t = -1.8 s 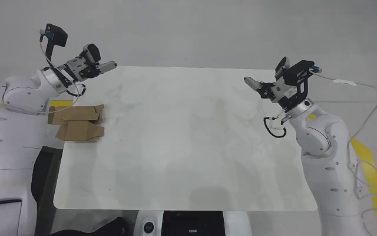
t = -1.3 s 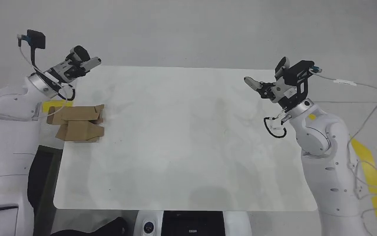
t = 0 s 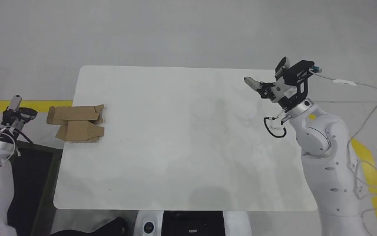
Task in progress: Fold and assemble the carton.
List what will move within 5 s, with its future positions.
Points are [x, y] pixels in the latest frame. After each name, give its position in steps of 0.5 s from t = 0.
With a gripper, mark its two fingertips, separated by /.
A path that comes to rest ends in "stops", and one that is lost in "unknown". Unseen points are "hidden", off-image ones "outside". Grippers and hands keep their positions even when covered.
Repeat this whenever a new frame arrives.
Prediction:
brown cardboard carton: [78, 123] [78, 123] [78, 122] [77, 114] [81, 94] [107, 86] [138, 97] [155, 111] [163, 117] [169, 122] [173, 124]
robot's left gripper: [30, 109]/[17, 96] [46, 121]/[41, 104] [59, 121]/[55, 106] [54, 102]/[54, 102] [46, 66]/[46, 66] [90, 53]/[90, 53] [138, 67]/[138, 67] [160, 82]/[160, 82] [173, 89]/[173, 89] [181, 95]/[181, 95] [183, 97]/[183, 97]
robot's right gripper: [244, 80]/[277, 59] [244, 80]/[277, 59] [244, 80]/[277, 59] [244, 80]/[277, 59] [244, 80]/[277, 59] [244, 80]/[277, 59] [244, 80]/[277, 59] [235, 88]/[265, 66] [201, 108]/[212, 82] [189, 124]/[191, 98] [179, 127]/[179, 107]

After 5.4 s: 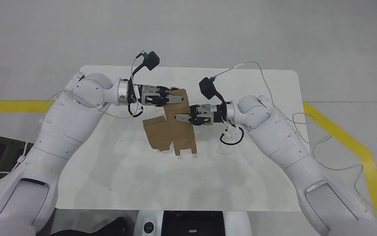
brown cardboard carton: [174, 125] [180, 115] [187, 105] [193, 100] [195, 99] [193, 105] [190, 117] [187, 128] [186, 135] [185, 134] [186, 128]
robot's left gripper: [183, 98]/[183, 99] [176, 81]/[176, 90] [163, 86]/[166, 102] [169, 99]/[172, 116] [175, 104]/[177, 113] [176, 106]/[176, 106] [164, 104]/[164, 104] [166, 128]/[166, 128] [167, 136]/[167, 136] [166, 135]/[166, 135] [163, 128]/[164, 130]
robot's right gripper: [175, 117]/[175, 117] [178, 112]/[178, 112] [196, 93]/[196, 93] [204, 90]/[203, 90] [203, 90]/[203, 90] [205, 90]/[205, 88] [211, 104]/[215, 94] [220, 120]/[217, 113] [212, 126]/[209, 118] [205, 125]/[205, 125] [207, 122]/[207, 122]

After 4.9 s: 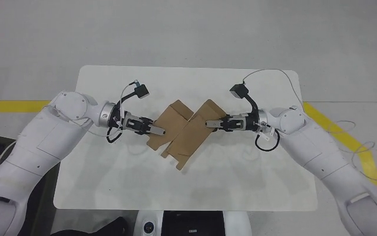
brown cardboard carton: [184, 132] [193, 112] [190, 100] [190, 100] [188, 101] [186, 101] [186, 101] [187, 100] [184, 99] [180, 97] [176, 112]
robot's left gripper: [165, 132]/[165, 133] [155, 109]/[152, 111] [161, 105]/[158, 104] [161, 103]/[153, 101] [160, 102]/[153, 99] [160, 101]/[157, 96] [163, 102]/[163, 99] [162, 99]/[163, 97] [163, 98]/[163, 98] [161, 94]/[161, 94] [164, 107]/[164, 107]
robot's right gripper: [205, 124]/[205, 124] [213, 109]/[213, 109] [209, 100]/[209, 100] [209, 100]/[209, 100] [205, 101]/[205, 101] [203, 101]/[203, 101] [204, 100]/[204, 100] [205, 100]/[205, 100] [205, 100]/[205, 100] [217, 97]/[218, 93] [215, 116]/[211, 101]

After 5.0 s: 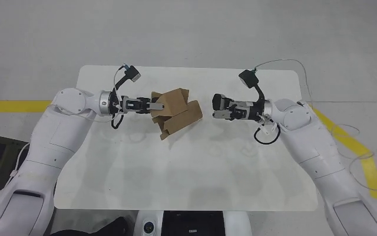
brown cardboard carton: [176, 112] [181, 123] [182, 126] [182, 126] [184, 125] [186, 124] [187, 123] [187, 122] [183, 121] [180, 121] [179, 119]
robot's left gripper: [164, 107]/[164, 107] [170, 120]/[170, 120] [170, 123]/[170, 123] [170, 124]/[170, 124] [169, 124]/[169, 124] [170, 125]/[170, 125] [169, 125]/[169, 125] [164, 120]/[158, 125] [165, 121]/[150, 122] [168, 122]/[157, 125] [170, 122]/[161, 128]
robot's right gripper: [215, 116]/[211, 101] [198, 118]/[197, 115] [197, 118]/[196, 116] [190, 121]/[189, 118] [190, 120]/[189, 118] [186, 123]/[185, 121] [184, 122]/[184, 122] [186, 118]/[186, 118] [183, 116]/[183, 116] [174, 119]/[174, 119] [173, 118]/[172, 118]

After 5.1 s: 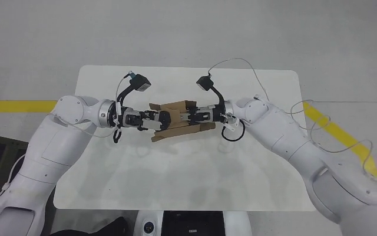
brown cardboard carton: [179, 119] [183, 119] [178, 132] [178, 134] [180, 121] [183, 108] [182, 99] [176, 96] [174, 94] [174, 95] [180, 99]
robot's left gripper: [169, 121]/[160, 127] [163, 115]/[157, 121] [162, 112]/[157, 118] [165, 116]/[159, 122] [160, 109]/[154, 114] [164, 115]/[159, 122] [167, 119]/[161, 127] [168, 121]/[163, 129] [167, 119]/[162, 128] [165, 117]/[160, 126] [163, 114]/[159, 124]
robot's right gripper: [174, 117]/[174, 117] [180, 117]/[180, 117] [175, 133]/[175, 133] [172, 134]/[172, 134] [181, 118]/[181, 118] [181, 107]/[181, 107] [180, 95]/[180, 95] [174, 95]/[174, 95] [169, 100]/[169, 100] [169, 101]/[169, 101] [180, 98]/[180, 98]

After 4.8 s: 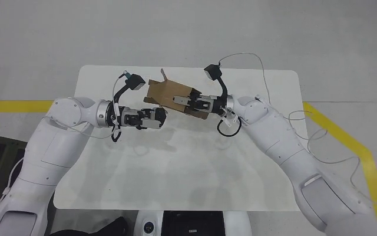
brown cardboard carton: [174, 97] [190, 102] [194, 114] [190, 118] [186, 119] [182, 121] [185, 115] [191, 107] [189, 106] [184, 112] [180, 116]
robot's left gripper: [165, 117]/[160, 126] [154, 104]/[153, 115] [148, 102]/[158, 118] [156, 105]/[165, 122] [158, 106]/[167, 124] [159, 105]/[167, 123] [159, 105]/[168, 123] [154, 105]/[164, 122] [158, 108]/[167, 127] [154, 104]/[163, 121] [157, 107]/[165, 125]
robot's right gripper: [173, 99]/[173, 99] [189, 104]/[189, 104] [195, 117]/[195, 117] [190, 121]/[190, 121] [184, 123]/[184, 123] [181, 127]/[180, 127] [180, 126]/[180, 126] [187, 113]/[187, 113] [187, 110]/[187, 110] [182, 118]/[182, 118] [178, 123]/[178, 122]

